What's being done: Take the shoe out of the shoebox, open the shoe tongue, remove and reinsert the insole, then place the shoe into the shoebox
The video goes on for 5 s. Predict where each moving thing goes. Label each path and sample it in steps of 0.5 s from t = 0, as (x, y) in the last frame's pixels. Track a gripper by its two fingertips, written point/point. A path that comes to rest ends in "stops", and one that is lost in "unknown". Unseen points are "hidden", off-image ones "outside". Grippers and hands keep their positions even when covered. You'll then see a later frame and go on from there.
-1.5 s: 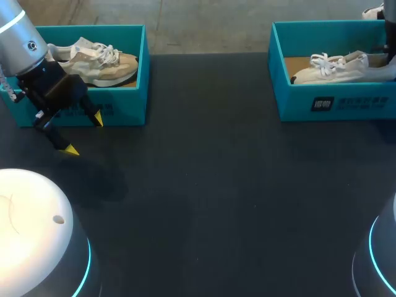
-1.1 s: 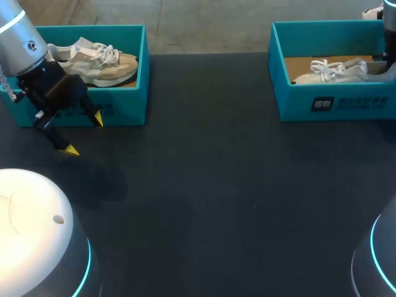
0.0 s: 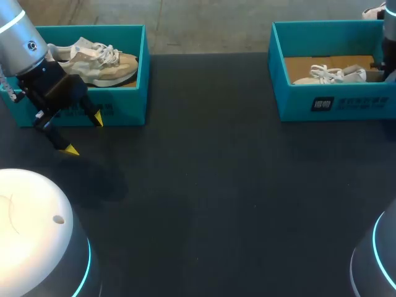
robot's left gripper: (98, 128)/(77, 154) (98, 128)/(77, 154) (98, 128)/(77, 154) (98, 128)/(77, 154) (98, 128)/(77, 154) (98, 128)/(77, 154) (98, 128)/(77, 154) (94, 127)/(73, 153) (75, 99)/(54, 124) (55, 76)/(30, 99) (29, 43)/outside
robot's right gripper: (390, 90)/(395, 90) (388, 91)/(395, 90) (386, 86)/outside (378, 79)/outside (377, 68)/outside (362, 69)/(395, 69) (353, 84)/(387, 85) stops

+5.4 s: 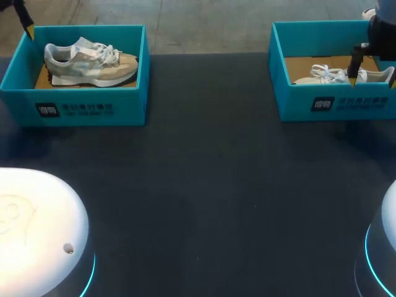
robot's left gripper: (29, 39)/outside (30, 38)/outside (35, 39)/(4, 44) (38, 34)/(7, 37) (52, 44)/(23, 45) (57, 48)/(29, 48) (59, 53)/(34, 53) (62, 58)/(38, 58) (63, 63)/(42, 64) stops

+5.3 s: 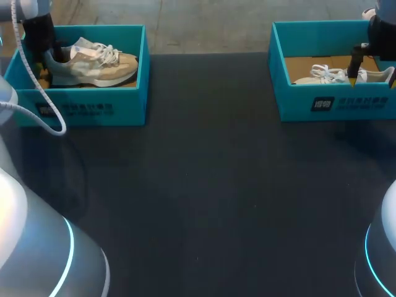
beige sneaker with white laces: (90, 65) (92, 63) (85, 53) (84, 38) (80, 28) (76, 20) (72, 12) (88, 56) (104, 100) (129, 136) (137, 145)
robot's left gripper: (59, 68)/(46, 68) (54, 69)/(49, 69) (45, 60)/(40, 60) (43, 43)/(37, 43) (32, 21)/(26, 21) (23, 7)/(17, 7) (17, 18)/(10, 18) (20, 57)/(12, 57) (40, 103)/(32, 102) (67, 135)/(58, 134) (70, 137)/(62, 136)

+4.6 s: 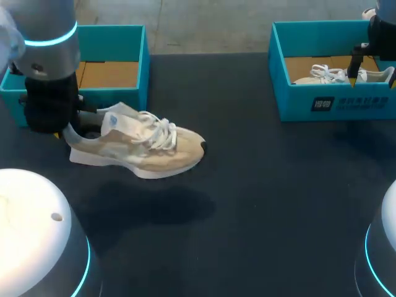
beige sneaker with white laces: (135, 143) (137, 146) (163, 169) (190, 178) (208, 191) (218, 202) (222, 204) stops
robot's left gripper: (70, 136)/(62, 135) (70, 137)/(62, 136) (95, 162)/(87, 161) (122, 173)/(114, 172) (145, 184)/(137, 183) (157, 195)/(150, 195) (166, 199)/(159, 199) (167, 201)/(160, 200) (167, 202)/(160, 202) (165, 206)/(158, 205) (168, 204)/(157, 203)

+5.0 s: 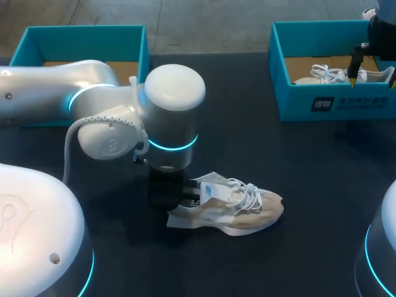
robot's left gripper: (168, 204)/(157, 203) (184, 200)/(150, 198) (180, 189)/(143, 194) (148, 174)/(111, 191) (144, 179)/(107, 198) (129, 164)/(101, 188) (121, 168)/(104, 194) (115, 171)/(103, 196) (114, 188)/(99, 214) (118, 192)/(103, 217) (118, 194)/(103, 219)

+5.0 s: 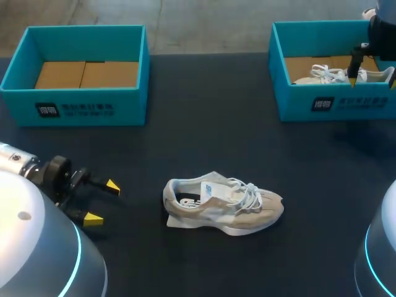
robot's left gripper: (118, 194)/(103, 220) (123, 193)/(113, 219) (125, 190)/(117, 216) (138, 193)/(132, 220) (143, 193)/(138, 220) (149, 193)/(146, 220) (156, 193)/(153, 220) (163, 191)/(161, 219) (170, 190)/(167, 217) (175, 190)/(172, 217) (179, 190)/(176, 217)

